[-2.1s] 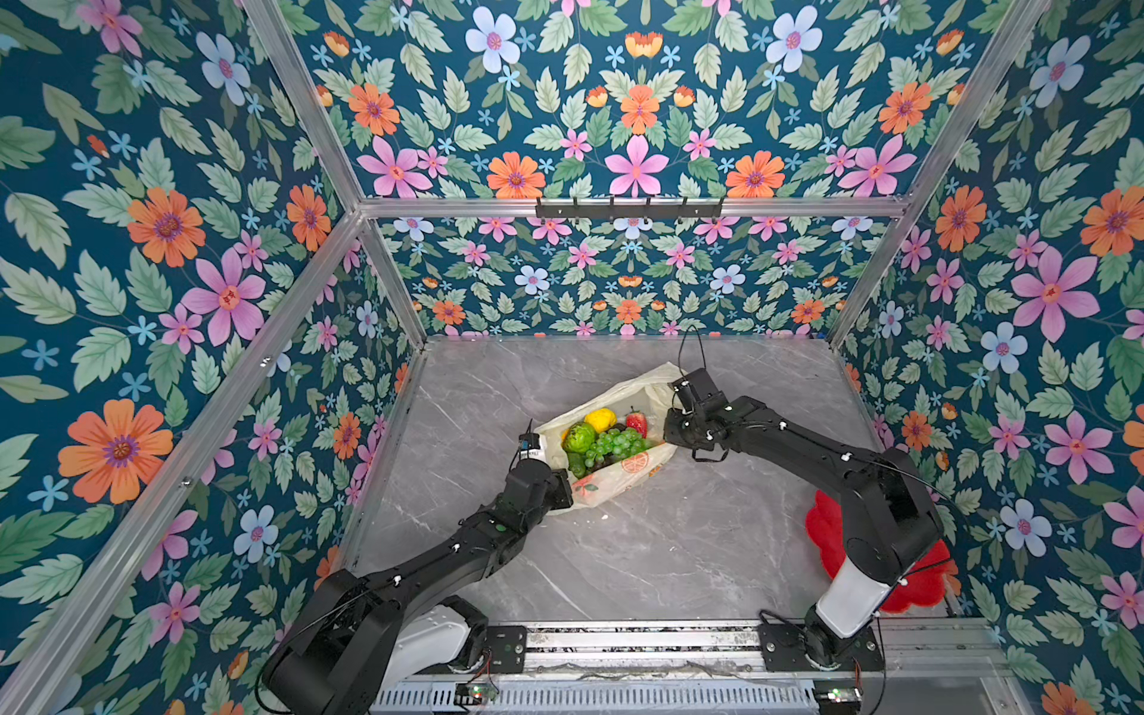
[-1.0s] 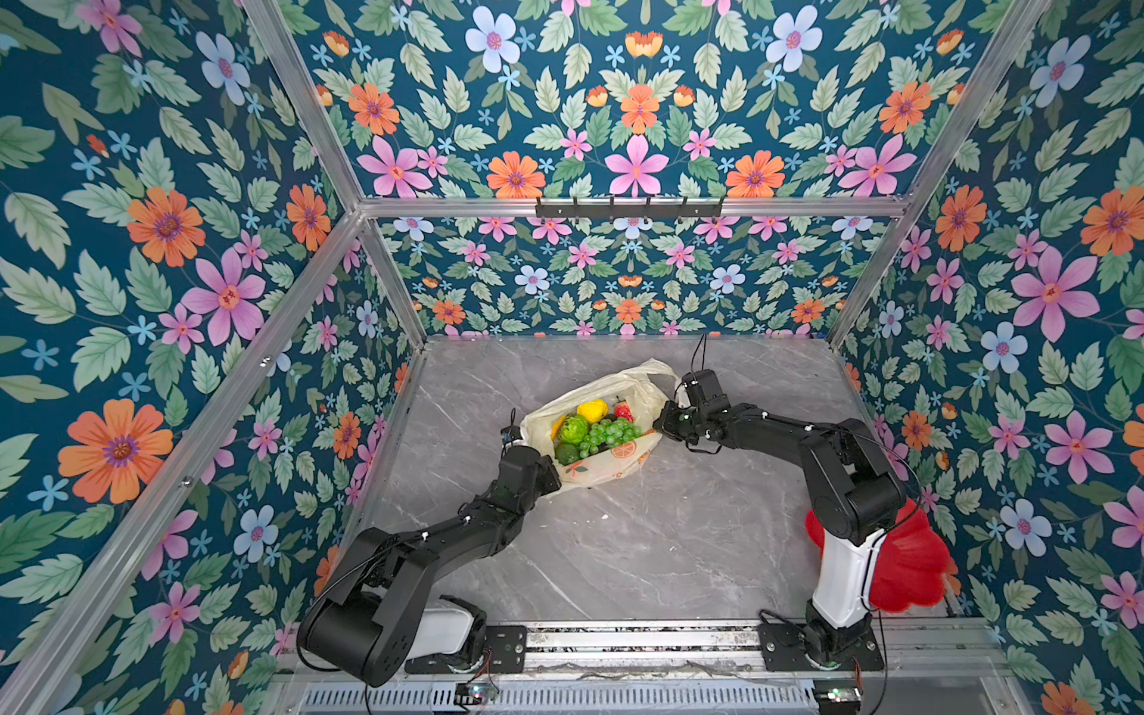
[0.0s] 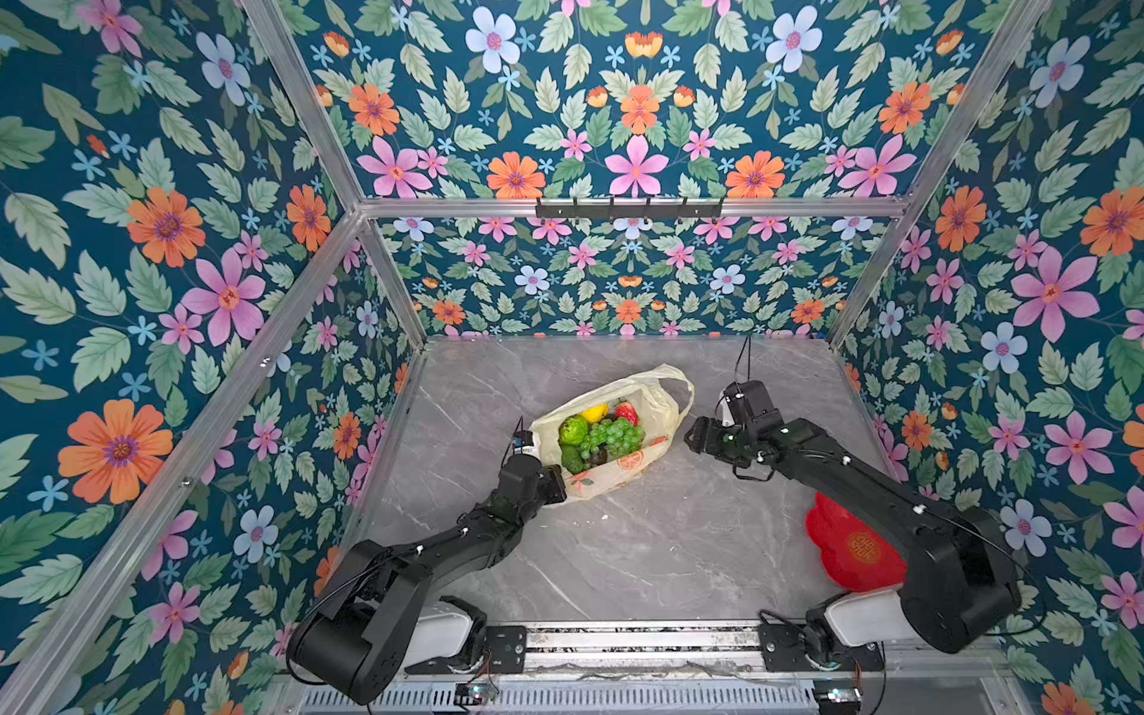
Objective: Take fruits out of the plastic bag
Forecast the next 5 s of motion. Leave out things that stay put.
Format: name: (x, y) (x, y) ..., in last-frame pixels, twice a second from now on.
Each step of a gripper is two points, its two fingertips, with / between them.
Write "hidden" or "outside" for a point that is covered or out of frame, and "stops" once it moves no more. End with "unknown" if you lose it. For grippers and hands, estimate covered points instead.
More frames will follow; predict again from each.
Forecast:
red flower-shaped bowl: (876, 545) (876, 545) (876, 547) (850, 550) (796, 552) (763, 552) (757, 550) (751, 547) (738, 540) stops
robot's right gripper: (687, 437)/(717, 448) (788, 477)/(831, 510) (786, 502)/(825, 538) (748, 511)/(789, 539) (693, 521)/(736, 540) (650, 519)/(694, 532) (665, 517)/(711, 529) (642, 509)/(684, 520) (623, 466)/(659, 469) (569, 442)/(596, 440) (558, 453)/(581, 451)

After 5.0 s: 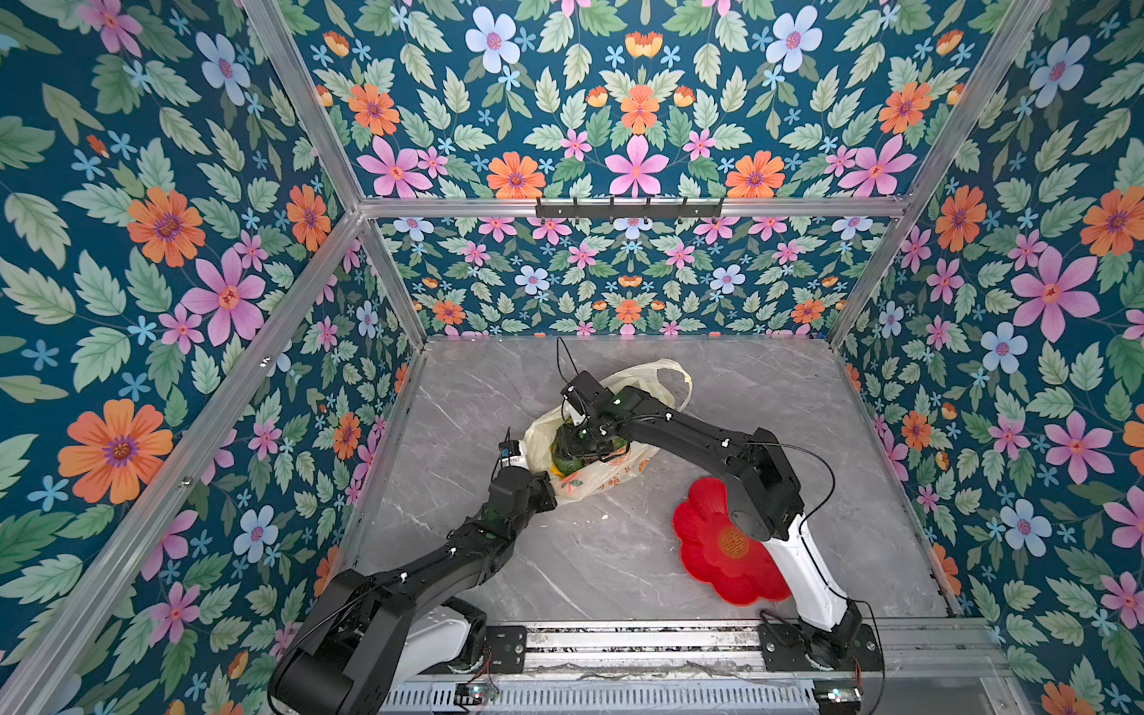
dark green avocado: (567, 459) (565, 459) (566, 455) (583, 452) (638, 459) (711, 513) (729, 550) (735, 571) stops
robot's right gripper: (558, 453)/(581, 451) (555, 461)/(582, 458) (557, 458)/(577, 455) (564, 452)/(584, 450) (629, 463)/(650, 460) (699, 518)/(721, 518) (715, 553)/(738, 554) (723, 576)/(749, 578) (718, 575)/(752, 577) (715, 547)/(753, 547) (630, 452)/(663, 452)

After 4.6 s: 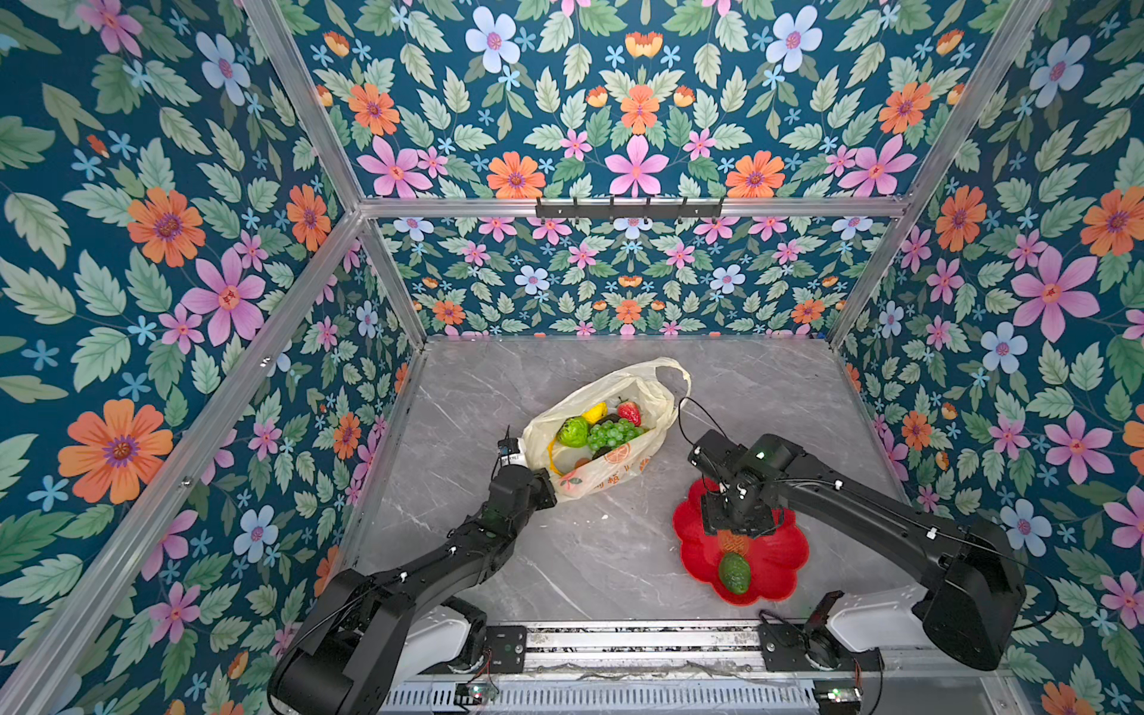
bumpy light green fruit: (574, 431) (574, 431) (574, 431) (574, 431) (572, 431) (571, 427) (569, 423) (579, 427) (608, 442) (677, 484) (729, 515)
robot's right gripper: (708, 530)/(746, 529) (611, 441)/(643, 441) (566, 423)/(593, 424) (562, 426)/(586, 427) (562, 428)/(588, 428) (559, 426)/(587, 426) (559, 424)/(586, 423) (558, 429)/(585, 424) (594, 442)/(623, 433) (671, 489)/(700, 477) (720, 524)/(751, 512)

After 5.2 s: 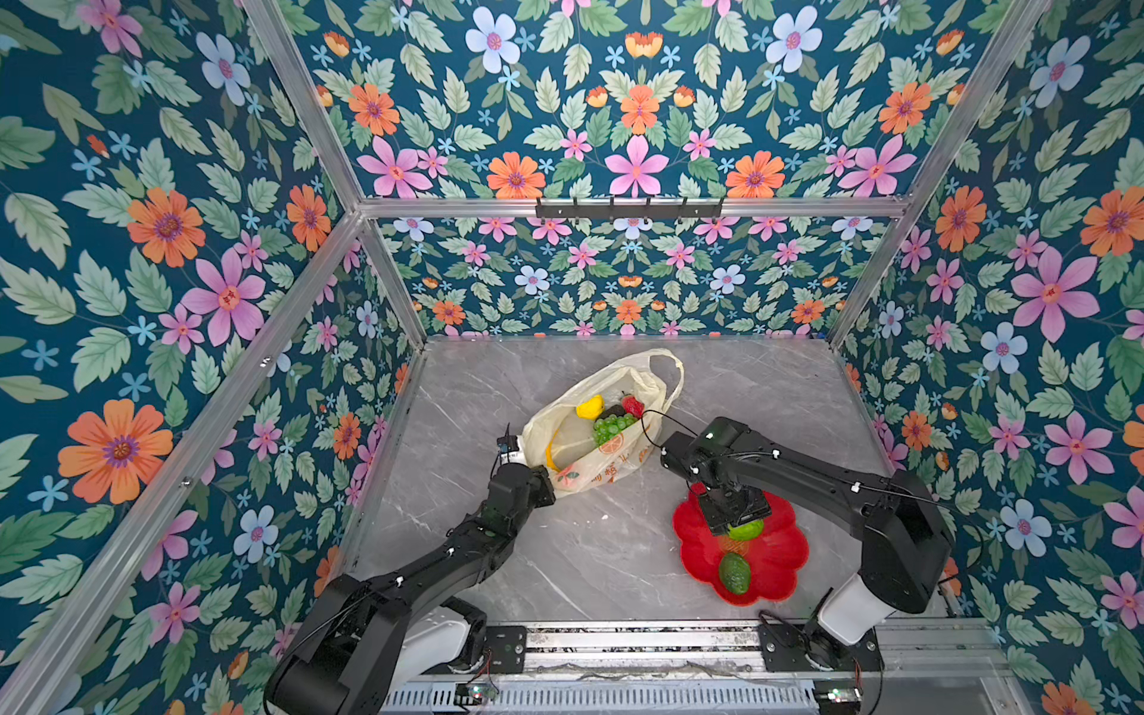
bumpy light green fruit: (744, 524) (756, 535) (764, 543) stops
robot's left gripper: (542, 468)/(542, 468) (541, 468)/(541, 468) (541, 468)/(541, 468) (541, 468)/(541, 468) (541, 469)/(541, 469) (542, 470)/(542, 470) (545, 468)/(545, 468) (547, 466)/(547, 466) (557, 468)/(557, 468) stops
robot's right gripper: (728, 531)/(759, 519) (745, 548)/(775, 536) (751, 553)/(780, 538) (749, 555)/(782, 538) (742, 539)/(778, 522) (678, 459)/(711, 450) (589, 413)/(617, 408) (585, 407)/(610, 404) (576, 406)/(605, 401) (569, 408)/(602, 402) (569, 399)/(594, 394)

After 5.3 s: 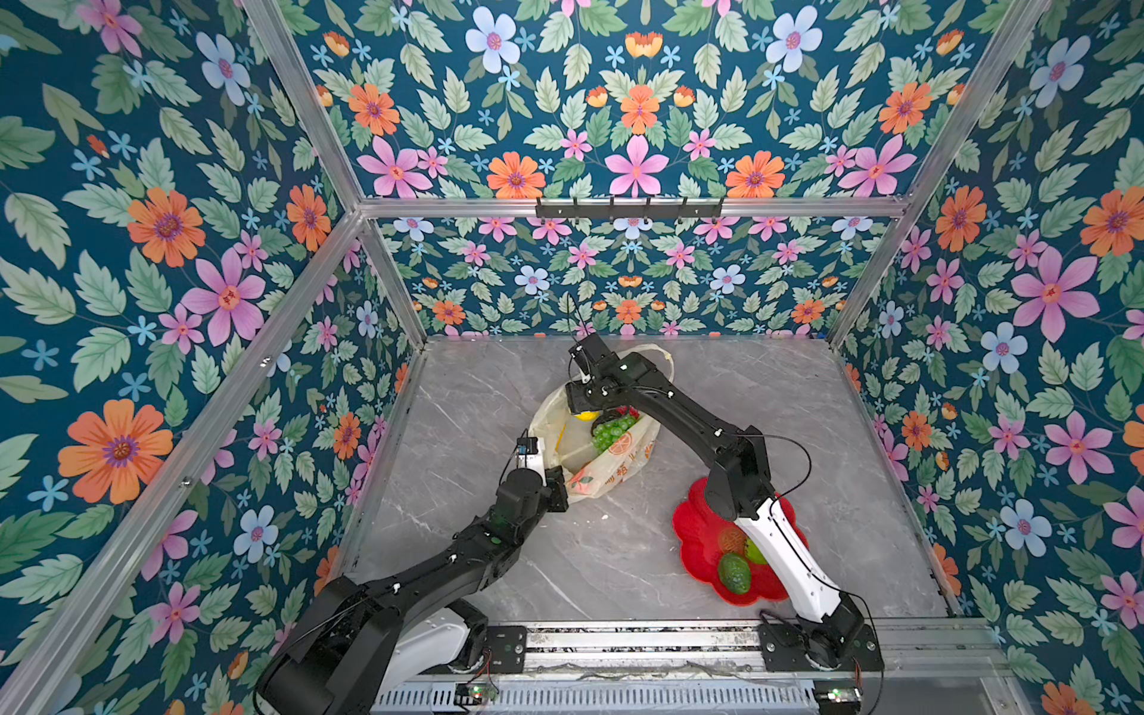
yellow lemon: (588, 409) (602, 424) (644, 454) (695, 492) (719, 515) (728, 524) stops
robot's right gripper: (571, 401)/(597, 396) (582, 415)/(608, 409) (629, 447)/(657, 438) (682, 492)/(711, 480) (706, 517)/(735, 504) (715, 529)/(743, 516) (717, 533)/(744, 518) (719, 538)/(747, 522) (717, 539)/(750, 520) (707, 528)/(744, 510) (654, 465)/(689, 455)

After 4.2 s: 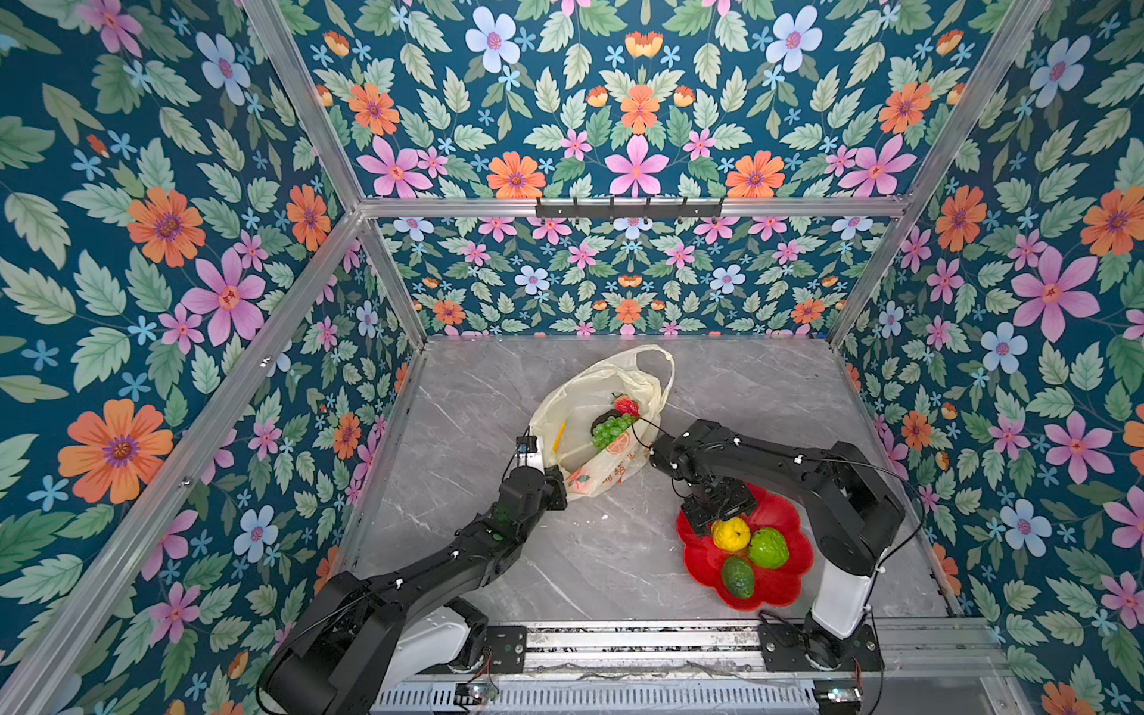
yellow banana: (560, 440) (560, 440) (560, 440) hidden hidden hidden (589, 488) stops
robot's left gripper: (556, 468)/(557, 468) (556, 468)/(556, 468) (536, 466)/(554, 463) (518, 437)/(554, 426) (511, 447)/(548, 440) (546, 473)/(559, 471) (563, 472)/(573, 472) stops
robot's right gripper: (712, 535)/(748, 516) (698, 509)/(734, 494) (614, 437)/(646, 430) (593, 454)/(622, 448) (608, 467)/(638, 462) (616, 473)/(647, 468) (602, 447)/(631, 443) (603, 457)/(631, 455) (603, 467)/(631, 466) (601, 463)/(626, 462) (602, 451)/(626, 449)

